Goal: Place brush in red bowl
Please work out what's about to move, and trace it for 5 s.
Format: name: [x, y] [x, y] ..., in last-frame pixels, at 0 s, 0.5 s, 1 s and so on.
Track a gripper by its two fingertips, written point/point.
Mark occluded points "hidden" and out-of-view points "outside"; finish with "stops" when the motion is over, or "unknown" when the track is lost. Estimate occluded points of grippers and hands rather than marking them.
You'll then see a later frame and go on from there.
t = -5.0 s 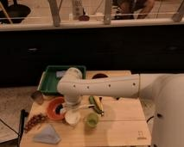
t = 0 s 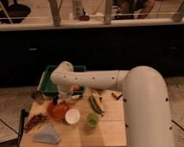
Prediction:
white dish brush with black bristles: [66, 99] [68, 100] [69, 100] [70, 101] [71, 102] [72, 102] [74, 103] stops
red bowl: [58, 109] [59, 108] [59, 107] [60, 106] [60, 106] [61, 105] stops
robot's right gripper: [67, 105]/[65, 102] [67, 105]/[64, 102] [68, 107]/[63, 101] [67, 107]/[62, 101] [67, 106]/[62, 101] [69, 108]/[60, 98] [71, 108]/[63, 98] [72, 110]/[62, 97] stops

